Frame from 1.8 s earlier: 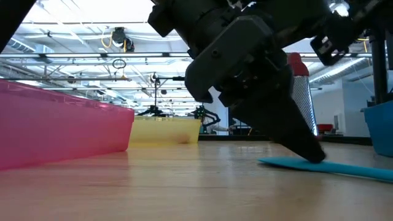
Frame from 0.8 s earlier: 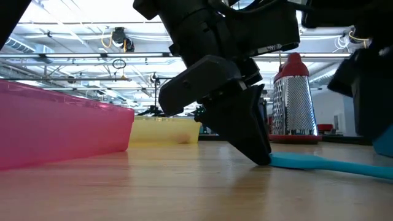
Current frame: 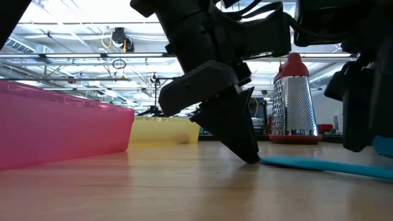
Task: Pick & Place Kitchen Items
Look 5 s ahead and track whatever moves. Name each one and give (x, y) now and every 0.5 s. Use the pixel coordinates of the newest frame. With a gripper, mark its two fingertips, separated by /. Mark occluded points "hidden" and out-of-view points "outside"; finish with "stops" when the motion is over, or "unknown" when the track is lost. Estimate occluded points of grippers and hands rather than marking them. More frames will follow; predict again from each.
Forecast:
teal silicone spatula: (332, 167) (331, 167) (330, 167) (330, 167) (318, 168) (307, 169) (302, 169) (300, 167) (300, 167) (301, 168) (292, 169)
robot's left gripper: (240, 161)/(237, 170) (203, 121)/(199, 126) (177, 125)/(170, 131) (171, 121)/(160, 128) (174, 121)/(165, 128) (172, 121)/(165, 128) (239, 104)/(239, 105) (250, 151)/(248, 157) (244, 165)/(239, 167) (239, 165)/(239, 165) (226, 152)/(226, 152)
robot's right gripper: outside/(368, 165) (342, 94)/(329, 106) (361, 89)/(341, 107) (392, 111)/(362, 131) (367, 201)/(339, 190) (299, 201)/(296, 198) (328, 208)/(325, 206) outside/(367, 203) (377, 211)/(375, 210) (340, 185)/(338, 183) (351, 194)/(329, 184)

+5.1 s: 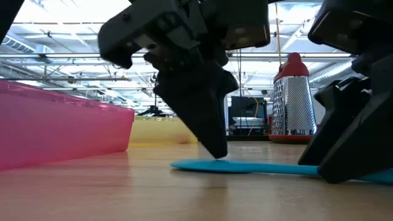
teal silicone spatula: (290, 169) (288, 169) (286, 169) (285, 169) (284, 168) (284, 168) (284, 169) (281, 170) (279, 171) (269, 172) (256, 173)
robot's left gripper: (225, 148)/(225, 148) (211, 150)/(209, 151) (219, 143)/(212, 147) (236, 151)/(229, 155) (232, 176)/(227, 182) (239, 178)/(237, 179) (242, 160)/(241, 160) (221, 151)/(220, 150) (213, 153)/(212, 153) (265, 125)/(267, 123) (332, 93)/(355, 63)
robot's right gripper: (354, 200)/(329, 187) outside (298, 186)/(285, 178) (266, 180)/(259, 174) (259, 172)/(258, 171) (265, 129)/(260, 128) (356, 127)/(315, 132) outside/(363, 176) outside outside/(388, 193) (389, 190)/(375, 185)

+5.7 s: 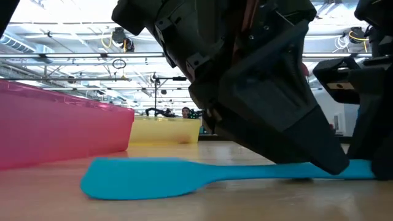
teal silicone spatula: (236, 173) (238, 167) (241, 161) (249, 154) (270, 132) (299, 99) (329, 67) hidden hidden hidden hidden
robot's left gripper: (315, 166)/(345, 157) (318, 161)/(328, 158) (319, 156)/(322, 155) (323, 143)/(327, 143) (322, 142)/(327, 142) (315, 58)/(336, 44) (280, 8)/outside (269, 27)/(277, 19) (269, 28)/(277, 20) stops
robot's right gripper: (355, 166)/(345, 162) (335, 151)/(330, 148) (343, 149)/(326, 144) (353, 164)/(327, 162) (338, 164)/(331, 163) (346, 117)/(340, 118) outside outside outside outside outside

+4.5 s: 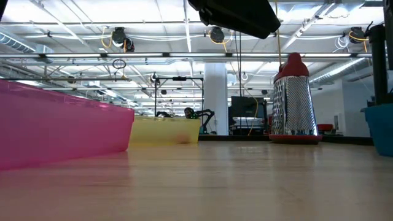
robot's left gripper: (268, 30)/(276, 22) (268, 30)/(276, 22) (267, 30)/(276, 21) (226, 30)/(234, 25) (142, 32)/(149, 32) (120, 7)/(128, 4) outside outside outside (103, 2)/outside (93, 19)/(82, 8)
robot's right gripper: outside outside outside outside (318, 28)/(307, 34) outside/(284, 6) (321, 13)/(311, 23) (342, 23)/(330, 32) (365, 7)/(349, 18) stops

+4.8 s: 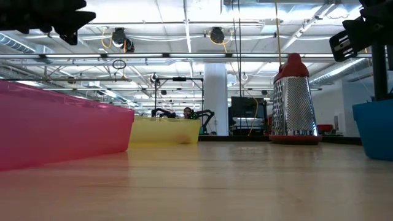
robot's left gripper: (96, 11)/outside (93, 35)/(83, 25) (97, 47)/(88, 37) stops
robot's right gripper: (366, 8)/(350, 19) (365, 11)/(349, 21) (356, 26)/(340, 35) (352, 38)/(337, 46) stops

